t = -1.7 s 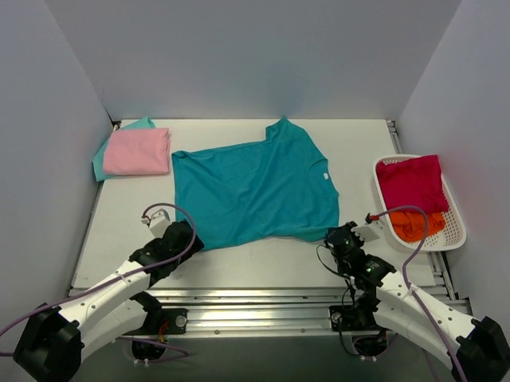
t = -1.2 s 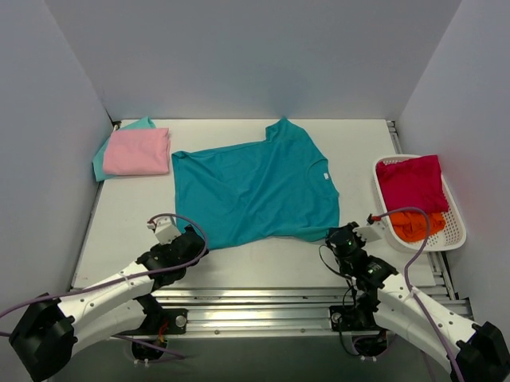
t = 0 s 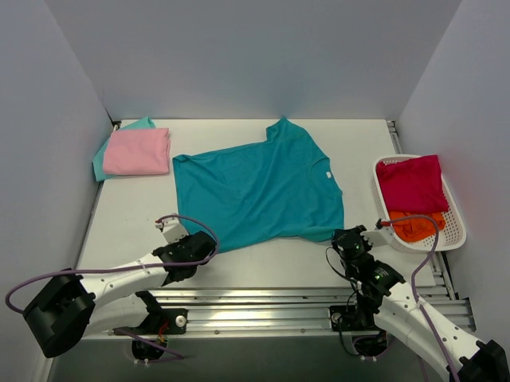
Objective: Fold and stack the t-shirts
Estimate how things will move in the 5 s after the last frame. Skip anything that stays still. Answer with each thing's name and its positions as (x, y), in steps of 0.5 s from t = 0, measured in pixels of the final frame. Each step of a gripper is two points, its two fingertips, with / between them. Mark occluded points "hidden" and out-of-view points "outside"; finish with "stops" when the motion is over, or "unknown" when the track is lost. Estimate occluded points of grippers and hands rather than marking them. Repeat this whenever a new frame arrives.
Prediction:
teal t-shirt: (260, 191) (261, 194) (260, 193) (257, 190) (256, 186) (254, 179) (255, 174) stops
robot's left gripper: (194, 250)/(194, 250) (188, 243)/(188, 243) (185, 231)/(185, 231) (185, 216)/(185, 216) (184, 210)/(184, 210) (181, 198)/(181, 198) (182, 190)/(182, 190) (170, 187)/(184, 169) (164, 177)/(177, 158) (163, 184)/(177, 165) (163, 184)/(177, 165)
robot's right gripper: (338, 231)/(338, 231) (344, 232)/(344, 232) (334, 217)/(334, 217) (319, 198)/(319, 198) (307, 183)/(307, 183) (300, 171)/(300, 171) (300, 165)/(300, 165) (296, 142)/(311, 156) (303, 144)/(313, 154) (282, 170)/(287, 175) (283, 177)/(290, 183)

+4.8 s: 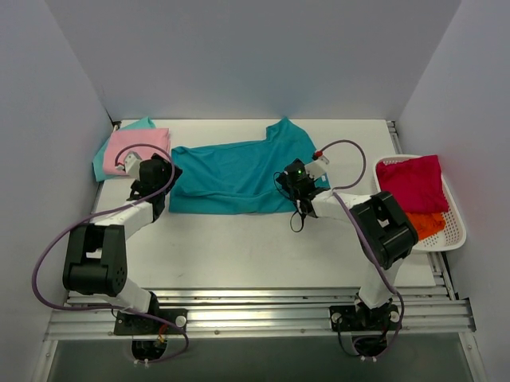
robot's left gripper: (162, 185)/(176, 166) (163, 184)/(177, 165) (161, 185)/(175, 166) (159, 185)/(172, 166) (158, 187)/(172, 168) (157, 188)/(170, 169) (155, 187)/(168, 168) (154, 187)/(167, 168) (161, 161)/(175, 144) (170, 146)/(183, 131) (174, 146)/(187, 132)
robot's right gripper: (282, 175)/(289, 181) (285, 181)/(290, 185) (280, 176)/(281, 176) (284, 163)/(295, 172) (284, 174)/(294, 182) (285, 183)/(286, 183) (281, 175)/(281, 175) (271, 160)/(282, 168) (291, 138)/(303, 148) (303, 109)/(314, 119) (297, 116)/(307, 124)

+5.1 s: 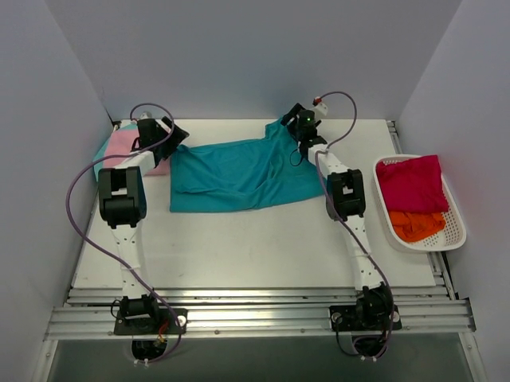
robot's left gripper: (175, 147)/(188, 132) (176, 150)/(189, 135) (183, 144)/(183, 144) (182, 143)/(182, 143) (176, 134)/(176, 134) (179, 142)/(179, 142) (179, 144)/(179, 144) (179, 144)/(179, 144) (178, 144)/(178, 144) (173, 137)/(173, 137) (172, 159)/(172, 159)
robot's right gripper: (284, 117)/(295, 124) (285, 126)/(285, 126) (293, 126)/(293, 126) (301, 128)/(301, 128) (304, 109)/(307, 111) (299, 117)/(312, 126) (299, 120)/(308, 126) (292, 126)/(293, 126) (296, 128)/(296, 128) (305, 109)/(305, 109) (313, 152)/(313, 152)

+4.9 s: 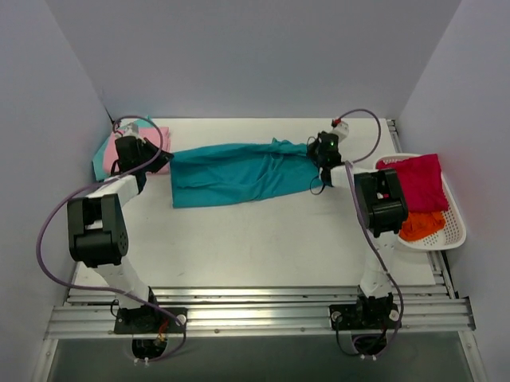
teal t-shirt: (246, 173) (250, 185) stops
robot's left gripper: (172, 155)/(172, 155) (160, 190)/(175, 174) (153, 192)/(166, 174) (155, 189)/(168, 172) stops
robot's right gripper: (311, 145)/(311, 145) (316, 162)/(325, 168) (313, 135)/(323, 142) (283, 147)/(293, 152) (285, 157)/(292, 160) (288, 156)/(288, 156) (276, 177)/(287, 181) (278, 193)/(295, 200) (293, 176)/(308, 184) (288, 176)/(303, 183) (283, 161)/(296, 168)

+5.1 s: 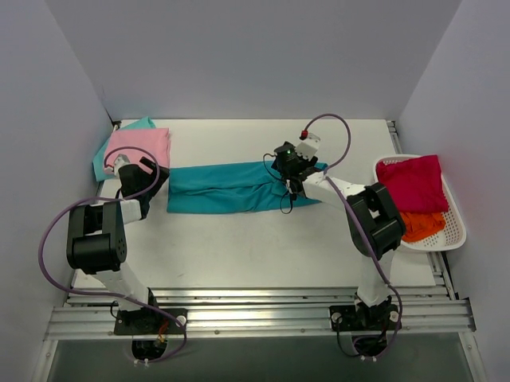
teal t-shirt: (250, 186) (250, 186) (250, 186) (250, 186) (250, 186) (250, 186) (250, 186) (250, 187) (262, 173) (272, 164) (273, 164)
robot's right gripper: (282, 161)/(296, 168) (282, 163)/(296, 170) (292, 170)/(304, 177) (299, 176)/(299, 176) (308, 176)/(308, 176) (301, 198)/(305, 201) (301, 191)/(322, 204) (310, 201)/(312, 202) (318, 171)/(318, 171) (323, 129)/(341, 142) (271, 148)/(291, 161)

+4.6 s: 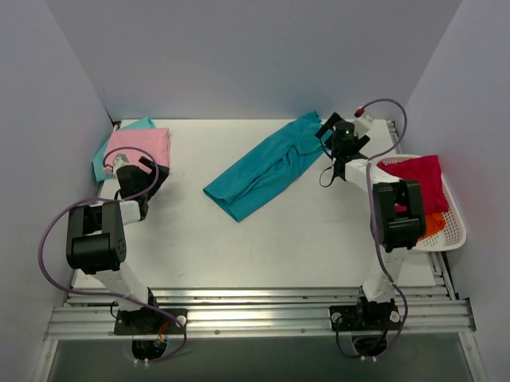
teal t-shirt: (273, 164) (273, 164) (273, 164) (273, 164) (272, 164) (275, 180) (279, 201) (280, 202) stops
robot's left gripper: (155, 184)/(168, 167) (155, 185)/(167, 169) (154, 184)/(166, 168) (155, 185)/(166, 169) (155, 185)/(166, 169) (155, 186)/(166, 170) (165, 186)/(180, 171) (197, 203)/(220, 196) (214, 247)/(238, 245) (236, 237)/(253, 236) (247, 249)/(247, 249)
robot's right gripper: (324, 128)/(343, 142) (247, 185)/(269, 195) (224, 209)/(247, 216) (228, 213)/(250, 222) (233, 205)/(240, 208) (249, 225)/(249, 225) (291, 239)/(313, 253) (292, 249)/(315, 260) (277, 261)/(297, 270) (275, 263)/(287, 269) (291, 270)/(291, 270)

